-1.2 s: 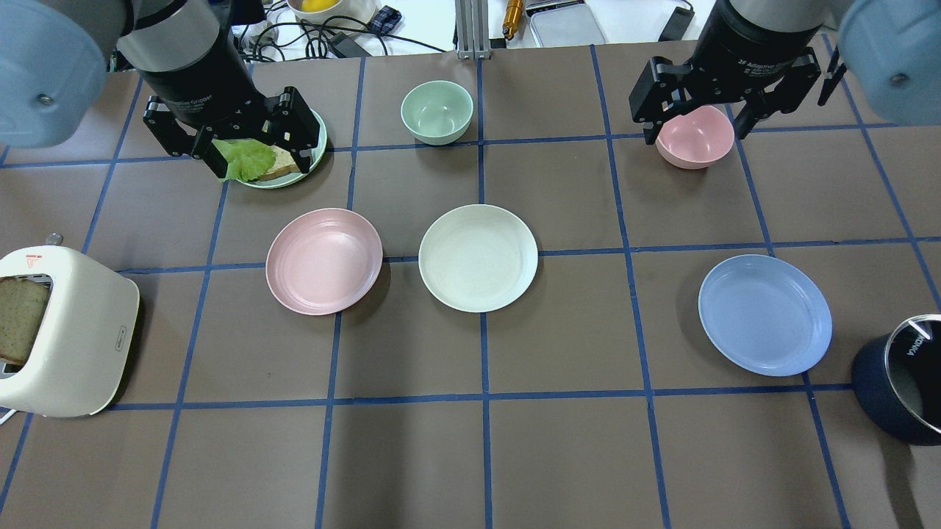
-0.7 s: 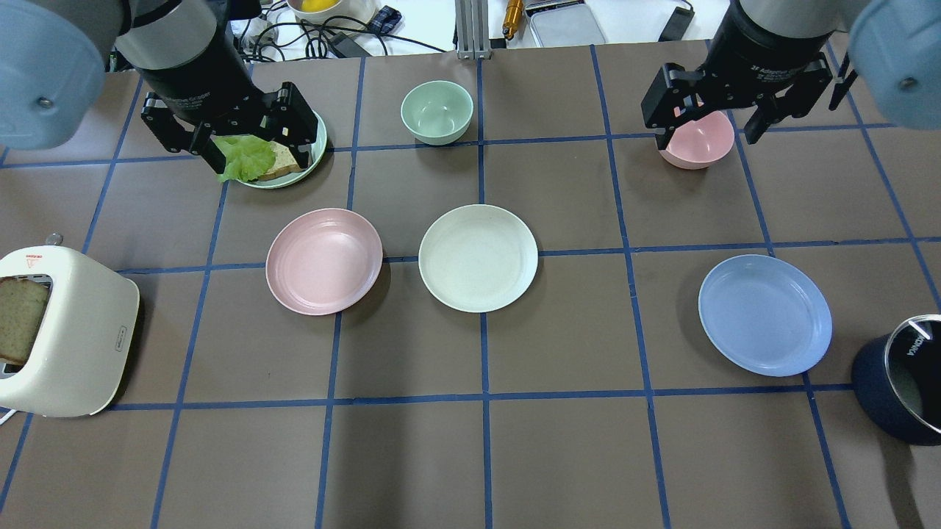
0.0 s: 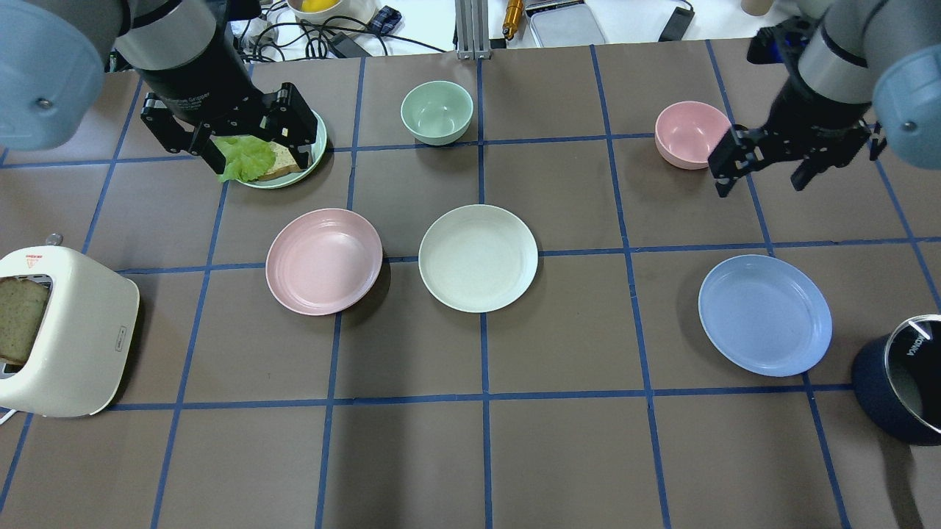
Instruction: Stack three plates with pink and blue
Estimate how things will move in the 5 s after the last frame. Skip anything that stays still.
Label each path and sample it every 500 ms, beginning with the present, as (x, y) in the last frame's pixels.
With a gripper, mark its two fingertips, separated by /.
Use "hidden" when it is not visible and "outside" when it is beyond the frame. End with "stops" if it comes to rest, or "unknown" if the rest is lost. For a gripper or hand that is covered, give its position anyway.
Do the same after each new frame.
pink plate: (324, 262) (324, 262) (324, 262) (324, 262) (324, 262) (324, 262) (328, 262) (346, 259) (384, 250) (422, 241) (457, 240)
blue plate: (765, 314) (765, 314) (765, 314) (765, 314) (765, 314) (765, 314) (765, 314) (766, 309) (770, 294) (775, 279) (768, 256)
robot's left gripper: (226, 167)/(302, 162) (226, 168)/(302, 163) (226, 168)/(302, 163) (239, 186)/(311, 182) (308, 218)/(366, 212) (345, 247)/(393, 237) (372, 256)/(405, 250) (380, 249)/(384, 249) (374, 234)/(377, 234) (454, 213)/(457, 212) (512, 220)/(515, 219)
robot's right gripper: (769, 219)/(833, 213) (816, 267)/(870, 261) (811, 299)/(861, 295) (801, 304)/(848, 302) (798, 302)/(837, 301) (796, 300)/(828, 301) (796, 302)/(824, 303) (804, 304)/(818, 304) (814, 300)/(817, 300) (832, 276)/(835, 276) (832, 255)/(834, 255)

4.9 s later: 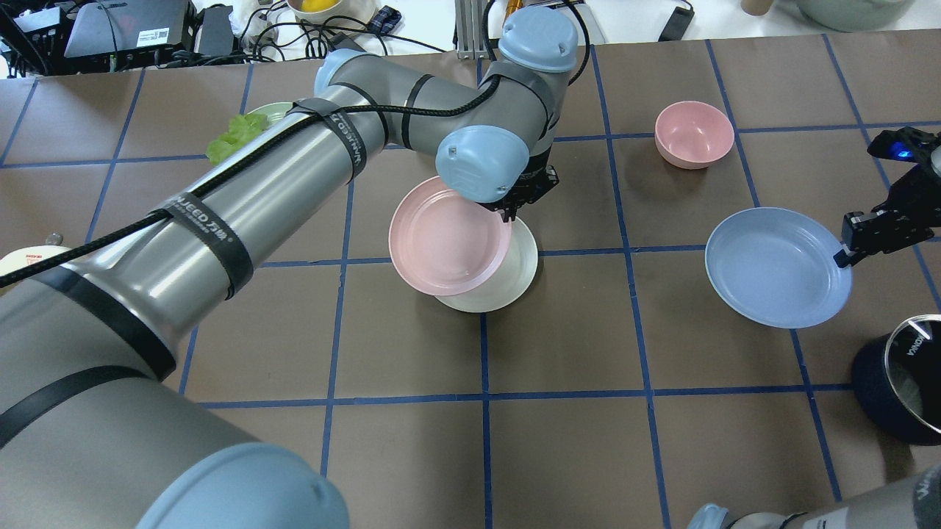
pink plate: (450, 235) (469, 248) (475, 253) stops
blue plate: (778, 267) (742, 237) (709, 226) (645, 224) (554, 227) (508, 235) (495, 246) (488, 253) stops
robot's left gripper: (505, 216)/(507, 216) (521, 228)/(523, 227) (492, 204)/(526, 197) (398, 142)/(462, 140) (312, 133)/(385, 133) (267, 165)/(341, 162) (257, 171)/(331, 167) stops
robot's right gripper: (838, 262)/(840, 262) (800, 228)/(803, 228) (781, 223)/(783, 223) (714, 220)/(717, 221) (614, 230)/(617, 230) (560, 243)/(563, 244) (547, 255)/(550, 255) (541, 252)/(554, 257) (550, 194)/(600, 208) (620, 151)/(688, 149) (654, 157)/(727, 141)

